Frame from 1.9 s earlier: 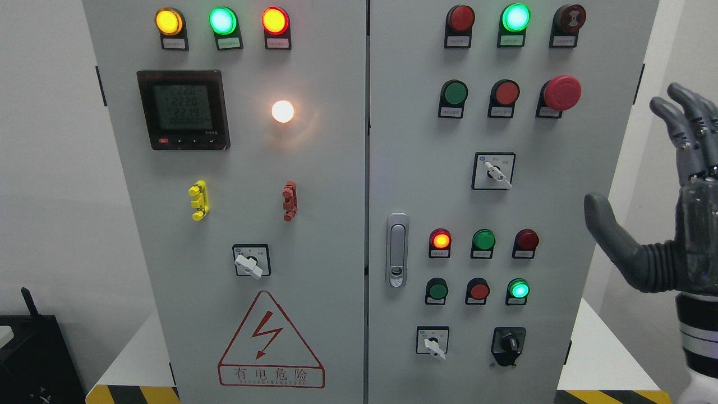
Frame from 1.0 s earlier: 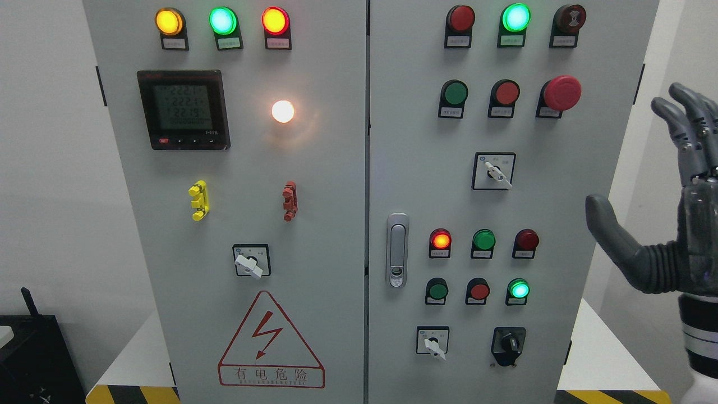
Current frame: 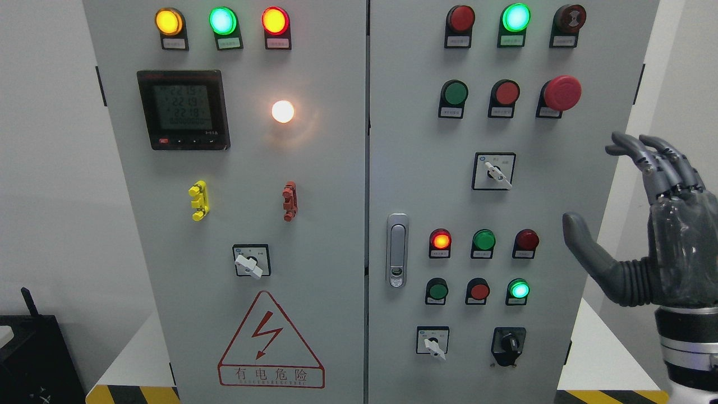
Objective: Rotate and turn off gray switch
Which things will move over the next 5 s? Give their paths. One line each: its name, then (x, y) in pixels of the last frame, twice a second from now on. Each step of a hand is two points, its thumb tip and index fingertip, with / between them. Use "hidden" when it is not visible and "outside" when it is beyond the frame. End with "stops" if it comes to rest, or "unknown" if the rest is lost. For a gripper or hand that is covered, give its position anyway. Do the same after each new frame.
gray five-fingered robot hand: (570, 217)/(609, 149) (554, 221)/(589, 186) (536, 221)/(577, 198) (512, 213)/(556, 194) (495, 202)/(535, 176) (493, 195)/(534, 174) (492, 188)/(533, 172) (490, 181)/(531, 169) (478, 184)/(519, 173) (472, 184)/(513, 177) (472, 183)/(509, 180)

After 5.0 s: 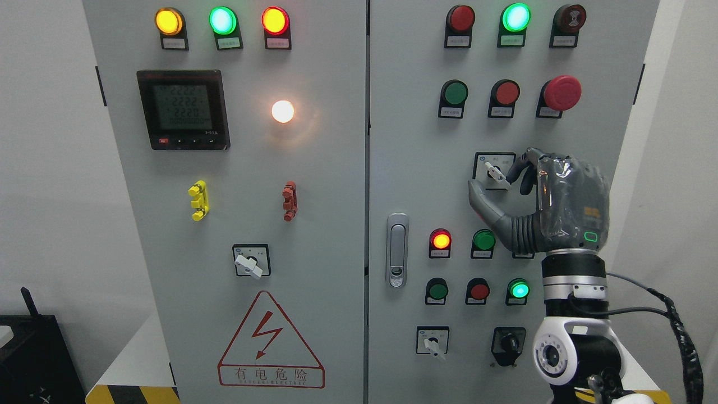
gray five-fingered robot hand: (472, 183)/(509, 180) (475, 181)/(508, 181) (475, 180)/(507, 181) (473, 180)/(507, 181) (476, 175)/(509, 180) (480, 169)/(510, 180) (480, 168)/(510, 180) (484, 167)/(510, 182) stops

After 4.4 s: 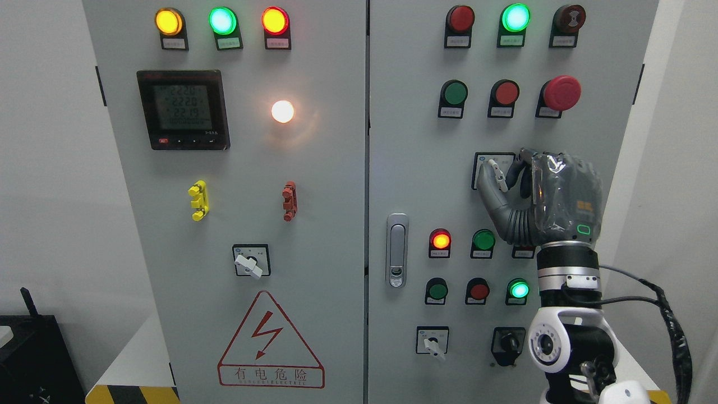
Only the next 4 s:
gray five-fingered robot hand: (486, 166)/(509, 183) (487, 165)/(510, 183) (489, 165)/(511, 184) (490, 164)/(512, 184) (493, 166)/(515, 184) (492, 184)/(514, 185) (484, 217)/(508, 182) (475, 238)/(504, 175) (475, 242)/(509, 172)

